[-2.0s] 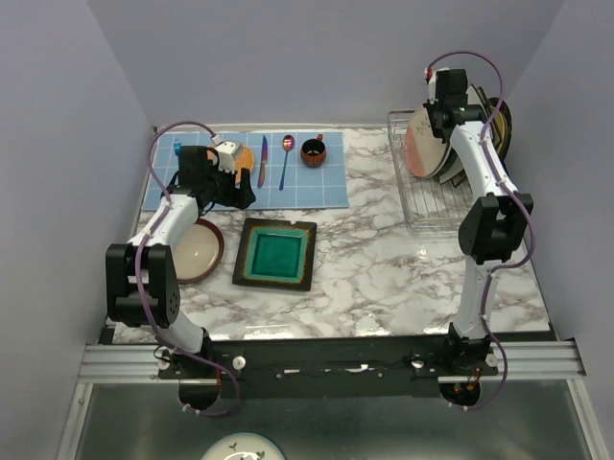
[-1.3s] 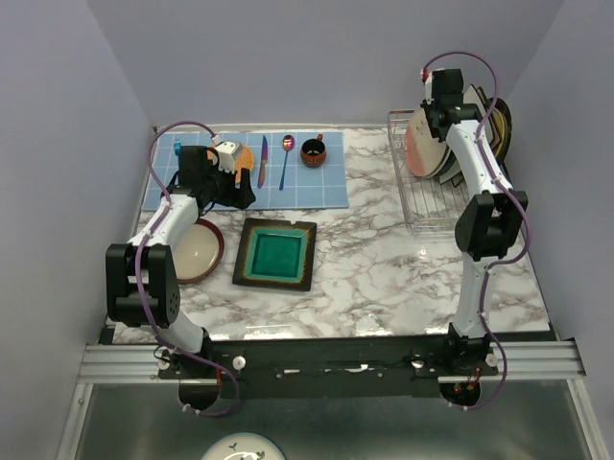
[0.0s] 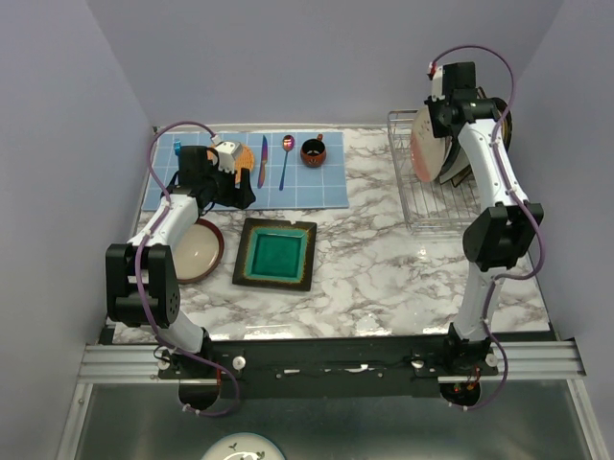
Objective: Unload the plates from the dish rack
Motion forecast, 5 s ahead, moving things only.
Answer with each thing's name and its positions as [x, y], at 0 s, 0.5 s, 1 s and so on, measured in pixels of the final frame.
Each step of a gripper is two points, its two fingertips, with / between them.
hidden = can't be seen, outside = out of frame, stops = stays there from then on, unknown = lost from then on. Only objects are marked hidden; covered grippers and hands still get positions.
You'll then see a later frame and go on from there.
pink and cream round plate: [429, 144] [434, 143] [436, 141] [436, 139] [428, 156] [425, 155] [425, 140] [399, 158] [372, 176] stops
robot's left gripper: [234, 192]/[255, 198] [234, 190]/[255, 196] [234, 187]/[255, 193] [234, 186]/[255, 193] [234, 186]/[255, 192] [236, 190]/[256, 195] [241, 185]/[261, 190] [281, 172]/[291, 175] [325, 165]/[325, 162] [330, 175]/[329, 172] [334, 178]/[338, 179]
robot's right gripper: [439, 131]/[444, 130] [444, 123]/[448, 122] [447, 119]/[451, 118] [451, 116]/[455, 115] [447, 132]/[450, 131] [444, 131]/[447, 130] [445, 116]/[448, 115] [418, 136]/[421, 135] [399, 149]/[401, 149] stops

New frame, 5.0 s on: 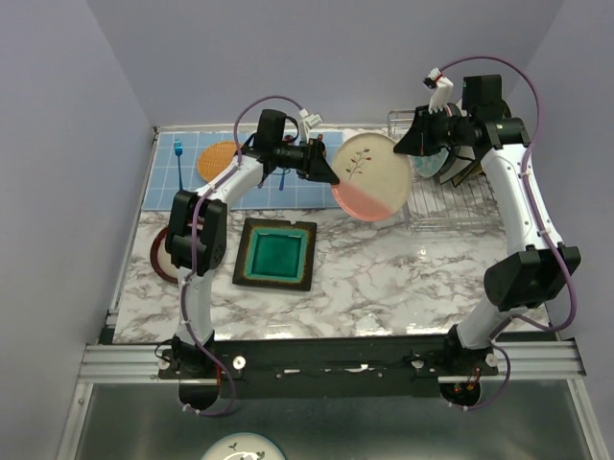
pink and cream round plate: [371, 176] [371, 179] [373, 175] [369, 181] [358, 192] [353, 197] [355, 206] [358, 224] [360, 238] [362, 244] [362, 246]
robot's left gripper: [334, 178]/[338, 179] [338, 187]/[341, 189] [340, 182]/[341, 183] [336, 184]/[337, 184] [327, 184]/[328, 185] [323, 191]/[324, 192] [322, 199]/[323, 200] [326, 214]/[327, 215] [326, 228]/[327, 230] [326, 237]/[327, 238] [325, 238]/[326, 239]
robot's right gripper: [396, 148]/[398, 148] [395, 151]/[397, 150] [398, 149]/[400, 148] [399, 157]/[401, 156] [390, 180]/[392, 179] [389, 184]/[390, 184] [390, 194]/[391, 193] [396, 207]/[397, 207] [398, 226]/[399, 225] [399, 231]/[400, 231] [400, 231]/[401, 231]

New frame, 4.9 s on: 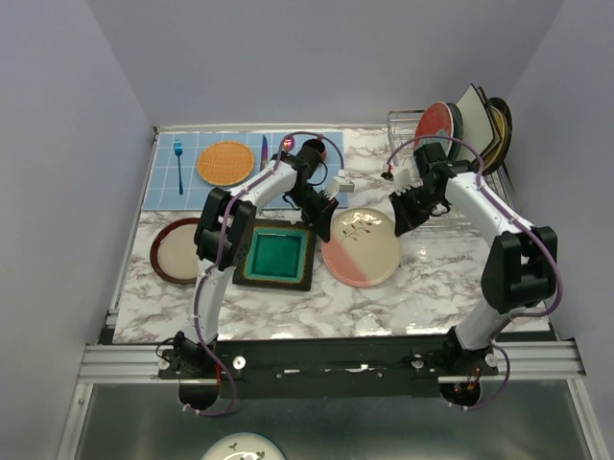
pink and cream round plate: [362, 247] [362, 240] [363, 233] [362, 232] [349, 238] [335, 256] [336, 257] [342, 257] [347, 255] [352, 252] [355, 250]
green square plate: [275, 254] [275, 254] [275, 254] [275, 254] [273, 255] [265, 259] stops
robot's left gripper: [325, 238]/[326, 240] [325, 229]/[326, 230] [324, 227]/[325, 228] [323, 227]/[324, 229] [318, 226]/[319, 227] [304, 234]/[304, 235] [310, 231]/[311, 232] [331, 226]/[331, 226] [340, 222]/[340, 222] [347, 218]/[347, 218] [348, 215]/[349, 217]
robot's right gripper: [400, 233]/[401, 233] [401, 218]/[401, 218] [400, 215]/[403, 214] [399, 213]/[405, 210] [414, 194]/[420, 190] [434, 177]/[441, 172] [432, 177]/[439, 173] [430, 187]/[435, 184] [425, 190]/[431, 186] [420, 188]/[426, 184] [419, 191]/[424, 187]

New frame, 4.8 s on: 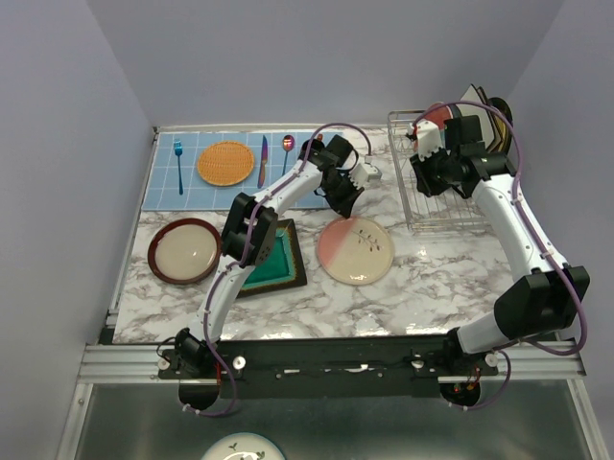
green square plate: [264, 259] [264, 259] [264, 259] [264, 259] [264, 259] [264, 259] [264, 259] [264, 259] [264, 259] [265, 263] [268, 273]
robot's left gripper: [348, 217]/[348, 217] [348, 212]/[351, 217] [319, 196]/[331, 213] [253, 167]/[275, 187] [208, 185]/[233, 201] [195, 185]/[221, 200] [194, 186]/[220, 200] [195, 188]/[220, 202] [196, 191]/[221, 205] [197, 193]/[221, 207] [199, 197]/[223, 211]
robot's right gripper: [419, 188]/[425, 185] [418, 194]/[424, 190] [407, 199]/[417, 191] [365, 218]/[374, 208] [312, 215]/[319, 208] [295, 231]/[300, 227] [292, 231]/[298, 227] [292, 231]/[297, 227] [292, 235]/[297, 232] [289, 233]/[292, 231] [288, 239]/[288, 239]

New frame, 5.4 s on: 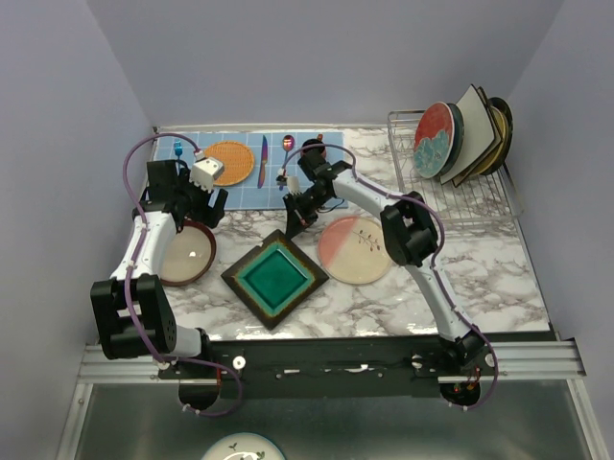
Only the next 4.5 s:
green square plate: [274, 279] [277, 271] [274, 268] [272, 263] [271, 248] [272, 244] [269, 236] [268, 232] [263, 240] [254, 245]
robot's left gripper: [199, 199]/[223, 214] [200, 199]/[224, 213] [200, 200]/[224, 213] [199, 200]/[225, 210] [202, 210]/[227, 219] [196, 203]/[223, 212] [179, 189]/[207, 198] [182, 183]/[211, 192] [184, 186]/[212, 196] [185, 189]/[213, 198]
robot's right gripper: [288, 238]/[288, 238] [291, 232]/[291, 232] [288, 229]/[288, 229] [295, 227]/[295, 227] [297, 217]/[297, 217] [302, 215]/[302, 215] [300, 194]/[300, 194] [297, 203]/[297, 203] [297, 217]/[297, 217] [295, 225]/[295, 225]

